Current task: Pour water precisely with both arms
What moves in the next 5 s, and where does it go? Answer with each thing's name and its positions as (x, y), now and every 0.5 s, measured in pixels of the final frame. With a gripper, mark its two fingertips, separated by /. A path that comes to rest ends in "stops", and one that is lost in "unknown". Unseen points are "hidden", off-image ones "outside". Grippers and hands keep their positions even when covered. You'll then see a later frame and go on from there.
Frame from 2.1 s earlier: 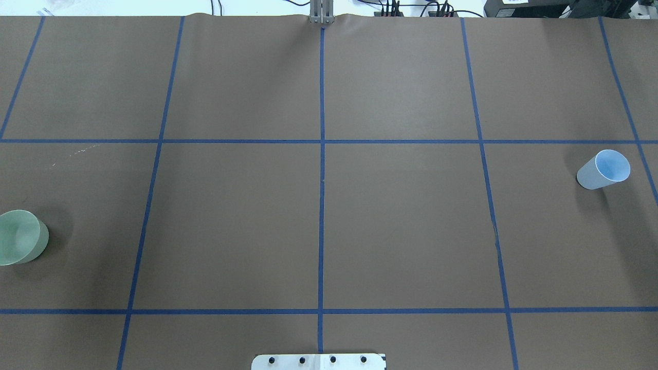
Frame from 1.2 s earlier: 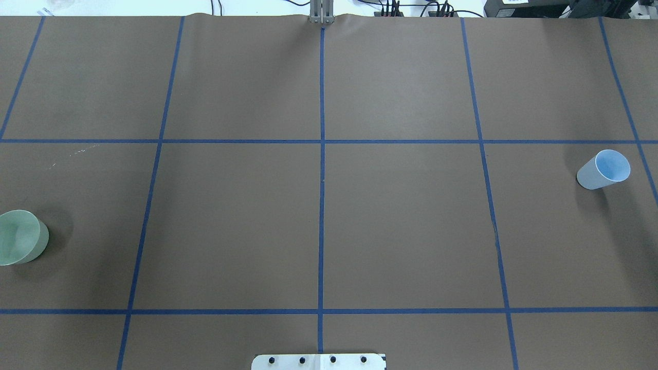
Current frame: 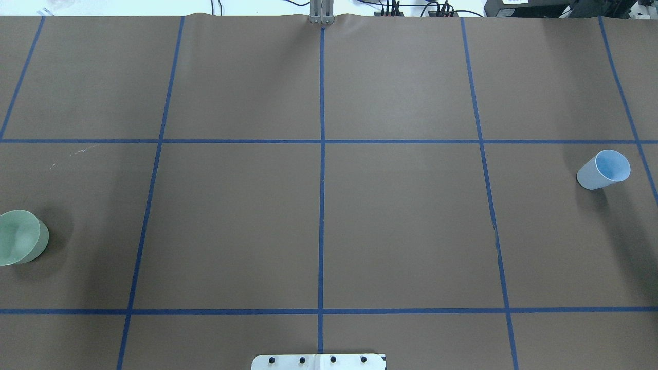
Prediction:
pale green bowl: (20, 237) (20, 237) (20, 237) (20, 237) (20, 237) (41, 228) (104, 194) (193, 159) (286, 153) (319, 167) (320, 168)
robot's left gripper: outside outside outside outside/(7, 228) outside/(14, 235) (21, 226)/(22, 226) (76, 177)/(77, 177) (158, 140)/(158, 140) (268, 155)/(269, 155) (298, 166)/(299, 166) (287, 155)/(306, 153)

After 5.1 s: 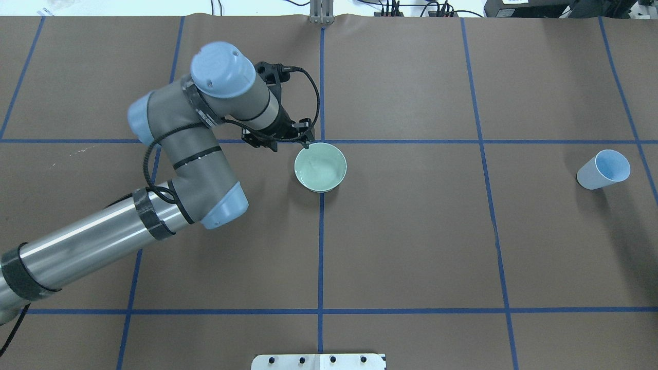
robot's left gripper: (280, 147)/(305, 145) (179, 109)/(220, 115) (5, 81)/(42, 98) outside outside stops
robot's right gripper: outside outside (614, 149)/(650, 148) (626, 166)/outside (618, 163)/outside (613, 165)/(656, 182) (598, 171)/(641, 187) (585, 174)/(628, 189) (578, 173)/(618, 189) (579, 170)/(618, 186) (589, 160)/(628, 177)

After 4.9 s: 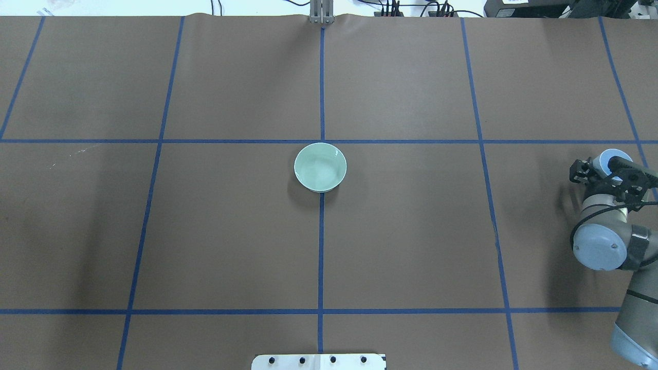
light blue cup: (607, 168) (609, 161) (611, 138) (559, 127) (494, 119) (434, 128) (378, 147) (357, 162) (353, 175) (346, 177) (339, 177)
robot's right gripper: (590, 161)/(629, 178) (592, 155)/(621, 168) (597, 133)/(628, 145) (544, 110)/(575, 117) (478, 119)/(507, 109) (405, 140)/(425, 119) (356, 159)/(373, 136) (344, 178)/(362, 155) (342, 186)/(360, 164) (338, 193)/(357, 171) (334, 197)/(355, 175)

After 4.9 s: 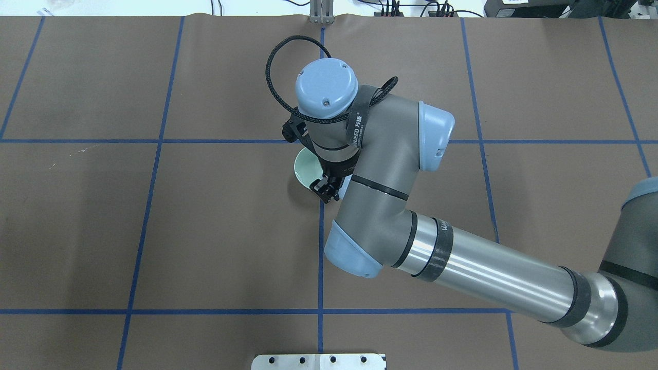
light blue cup: (339, 177) hidden (335, 169) (332, 163) (332, 159) (331, 150) (341, 143) (365, 129) (405, 109) (477, 107) (551, 125)
robot's right gripper: (335, 197)/(356, 175) (325, 194)/(347, 172) (321, 189)/(345, 168) (325, 184)/(349, 162) (325, 177)/(349, 155) (316, 165)/(341, 145) (329, 155)/(353, 138) (348, 138)/(374, 125) (381, 105)/(410, 104) (457, 102)/(486, 106) (540, 120)/(572, 126)

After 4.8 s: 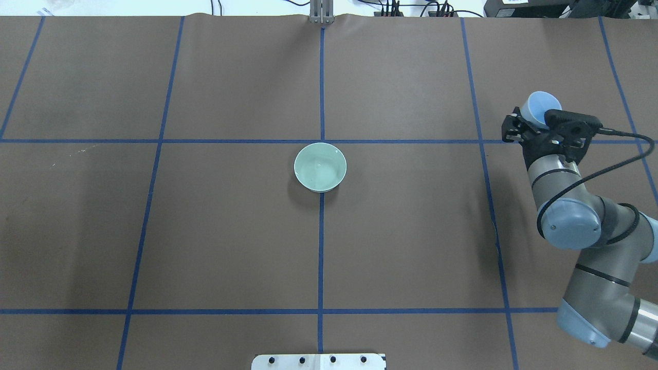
light blue cup: (537, 114) (566, 141) (556, 160) stops
robot's right gripper: (517, 111)/(548, 117) (548, 137)/(579, 142) (539, 154)/(568, 159) (533, 157)/(573, 163) (535, 146)/(575, 153) (558, 125)/(601, 134) (558, 109)/(602, 115) (552, 106)/(595, 106) (584, 110)/(628, 103) (649, 101)/outside outside

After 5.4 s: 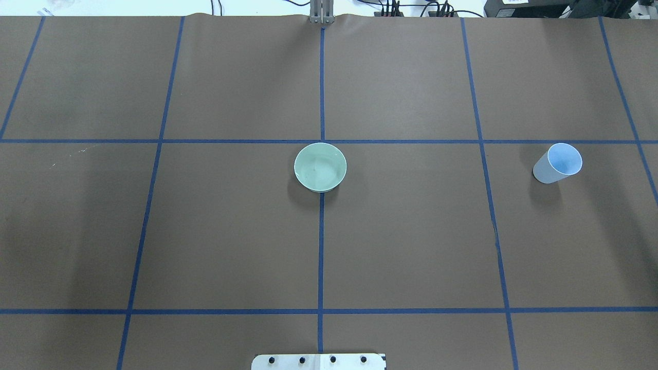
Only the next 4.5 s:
robot's left gripper: outside outside outside outside outside outside (91, 113)/(122, 110) (203, 138)/(239, 131) (268, 175)/(306, 168) (285, 185)/(319, 176)

